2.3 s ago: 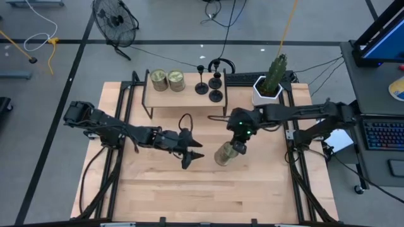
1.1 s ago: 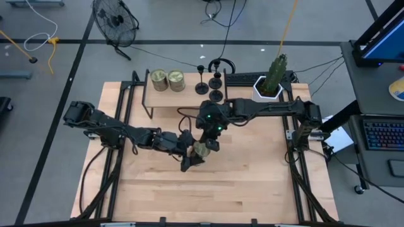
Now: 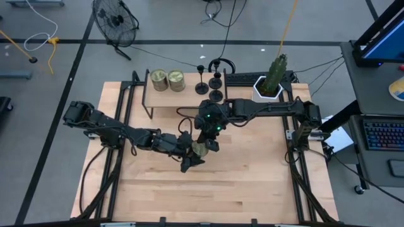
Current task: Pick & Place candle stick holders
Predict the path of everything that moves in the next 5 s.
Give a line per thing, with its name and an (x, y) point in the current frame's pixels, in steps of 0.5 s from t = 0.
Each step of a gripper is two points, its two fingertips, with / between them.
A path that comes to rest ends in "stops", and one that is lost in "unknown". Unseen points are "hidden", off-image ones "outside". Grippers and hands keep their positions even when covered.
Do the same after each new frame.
green glass candle jar: (199, 151) (190, 136) (179, 120) (171, 102) (171, 97) (171, 97) (169, 94) stops
robot's left gripper: (203, 147)/(204, 160) (197, 146)/(201, 158) (177, 111)/(190, 118) (163, 94)/(178, 94) (168, 94)/(182, 94) (163, 91)/(177, 90) (163, 89)/(178, 88) (165, 89)/(181, 89) stops
robot's right gripper: (198, 145)/(198, 144) (204, 139)/(203, 134) (224, 125)/(224, 120) (228, 128)/(228, 124) (231, 128)/(231, 123) stops

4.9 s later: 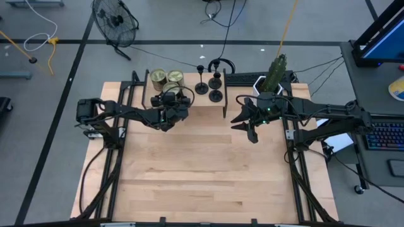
robot's left gripper: (165, 88)/(181, 89) (165, 89)/(181, 89) (165, 88)/(181, 89) (163, 88)/(180, 88) (161, 86)/(177, 86) (158, 84)/(175, 84) (157, 83)/(174, 83) (152, 76)/(169, 75) (154, 82)/(169, 90) (155, 113)/(161, 130) (165, 125)/(168, 140)
robot's right gripper: (231, 127)/(231, 123) (231, 127)/(231, 123) (231, 127)/(231, 123) (231, 127)/(231, 123) (231, 127)/(231, 123) (231, 127)/(231, 123) (231, 127)/(231, 123) (231, 127)/(231, 123) (233, 128)/(233, 123) (240, 124)/(240, 120) (242, 123)/(242, 123)

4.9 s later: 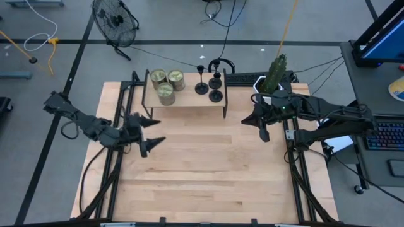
robot's left gripper: (160, 120)/(165, 136) (167, 112)/(173, 125) (152, 108)/(154, 123) (148, 114)/(149, 129) (152, 118)/(153, 133) (155, 123)/(157, 137) stops
robot's right gripper: (242, 123)/(242, 123) (246, 123)/(246, 123) (257, 125)/(257, 125) (249, 132)/(249, 132) (257, 132)/(257, 132) (254, 136)/(254, 136) stops

